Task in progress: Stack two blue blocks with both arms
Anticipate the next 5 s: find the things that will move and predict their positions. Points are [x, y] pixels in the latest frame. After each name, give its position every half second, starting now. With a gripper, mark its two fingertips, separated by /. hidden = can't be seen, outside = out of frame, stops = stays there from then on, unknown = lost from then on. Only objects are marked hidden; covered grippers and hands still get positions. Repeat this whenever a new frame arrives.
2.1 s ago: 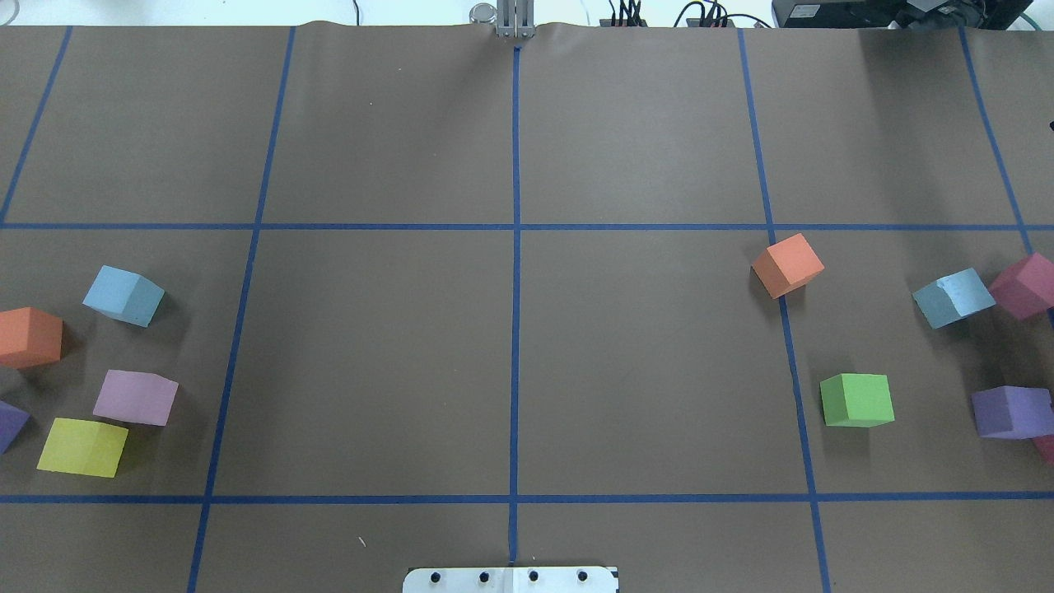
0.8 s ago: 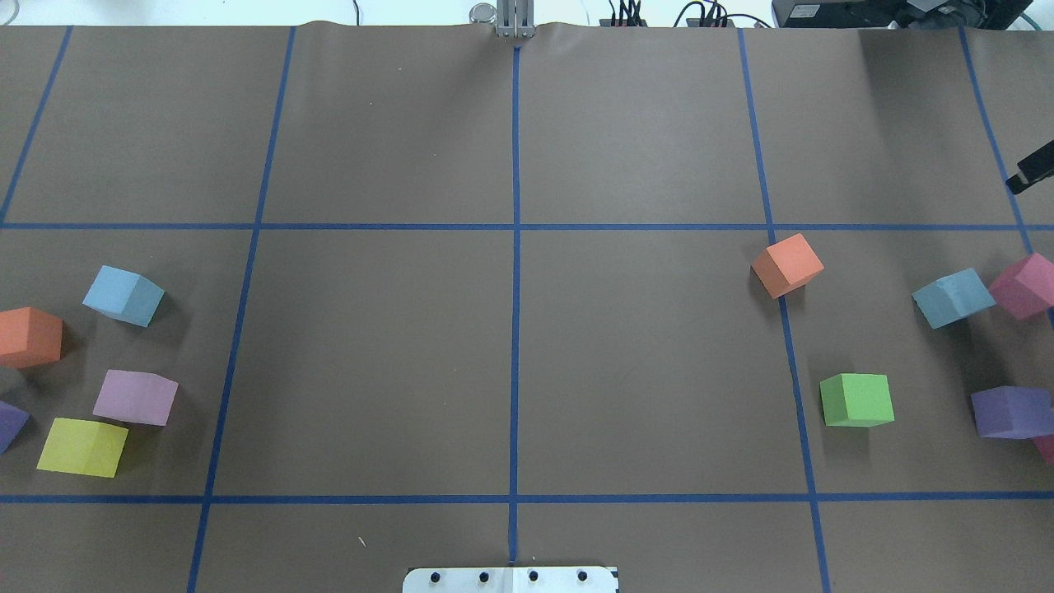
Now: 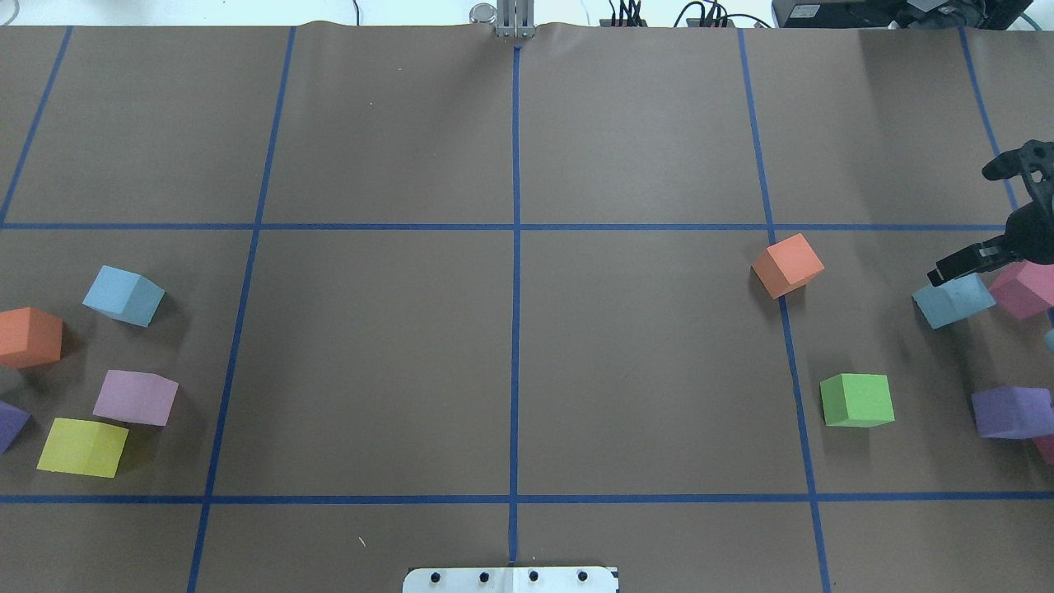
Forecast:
light blue block: [954, 298] [954, 298] [954, 298] [954, 298] [954, 298] [954, 298] [954, 298] [954, 298] [942, 285] [914, 251] [886, 218]
robot's right gripper: [929, 281]/[979, 266] [915, 291]/[964, 275] [919, 293]/[969, 276] [935, 308]/[984, 288] [931, 301]/[981, 280] [926, 296]/[975, 277] [919, 295]/[969, 279] [914, 297]/[960, 283] [917, 297]/[952, 287] [908, 283]/[939, 275] [858, 211]/[895, 206]

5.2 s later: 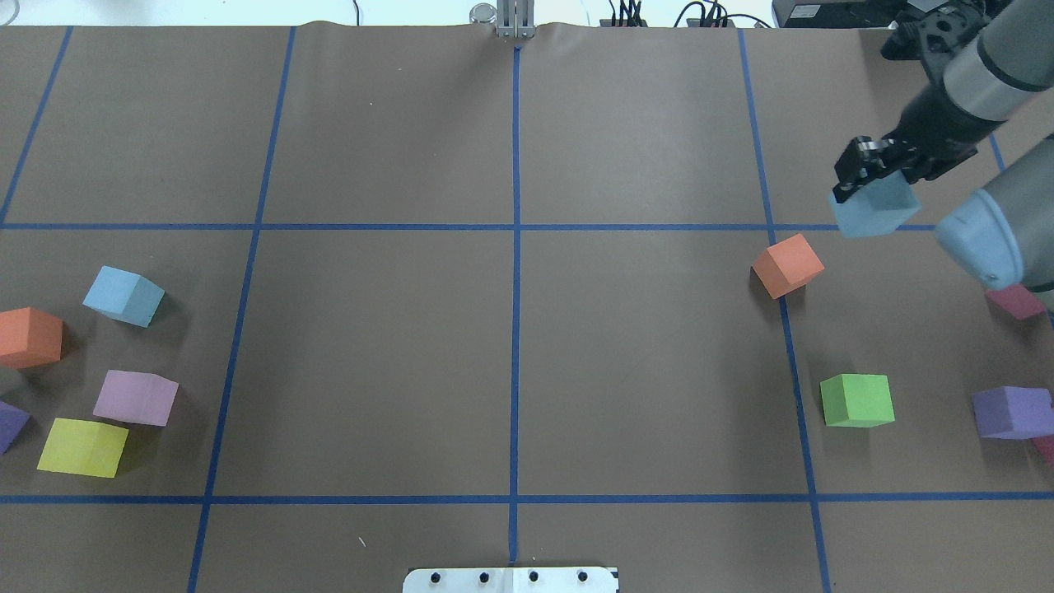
light blue block: [875, 204] [711, 248] [576, 323] [546, 330] [526, 335] stops
robot's left gripper: outside outside outside [14, 232]/[78, 232] [60, 241]/[123, 244] [71, 251]/[133, 257] [81, 265]/[142, 271] [88, 272]/[146, 279] [93, 276]/[150, 284] [105, 289]/[160, 298] [123, 295]/[158, 301]
robot's right gripper: [798, 200]/[839, 198] [636, 267]/[679, 269] [551, 311]/[590, 315] [526, 320]/[564, 323] [505, 325]/[542, 329] [495, 326]/[542, 330] [491, 297]/[552, 302] [541, 261]/[606, 263] [595, 240]/[660, 241] [616, 230]/[681, 229] [668, 198]/[732, 195]

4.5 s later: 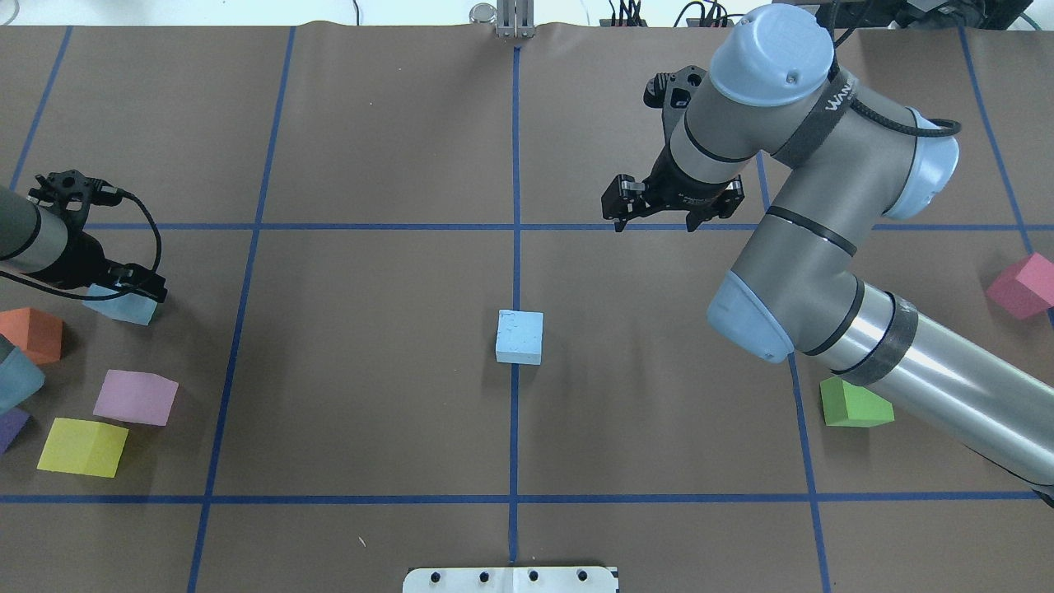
light blue block: [124, 295] [134, 298] [170, 285] [303, 293] [420, 321] [485, 324] [511, 320] [516, 318] stops
robot's left gripper: [105, 289]/[160, 298] [124, 295]/[158, 301] [166, 282]/[202, 286] [298, 274]/[340, 270] [413, 327]/[457, 320] [469, 341]/[512, 334] [491, 328]/[532, 325] [496, 320]/[537, 320] [495, 319]/[538, 319] [486, 314]/[552, 313] [407, 233]/[479, 234]
robot's right gripper: [616, 229]/[681, 229] [669, 197]/[733, 195] [856, 121]/[917, 111] [1025, 88]/outside outside outside stops

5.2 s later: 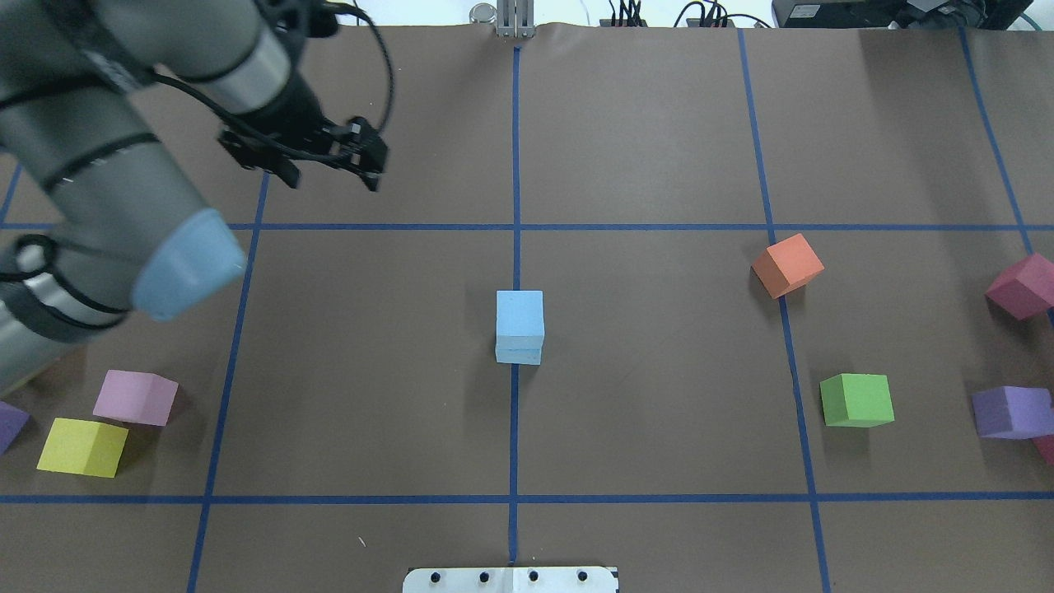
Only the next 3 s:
robot's left gripper: [299, 184]/[372, 187] outside/[64, 141] outside outside outside outside outside

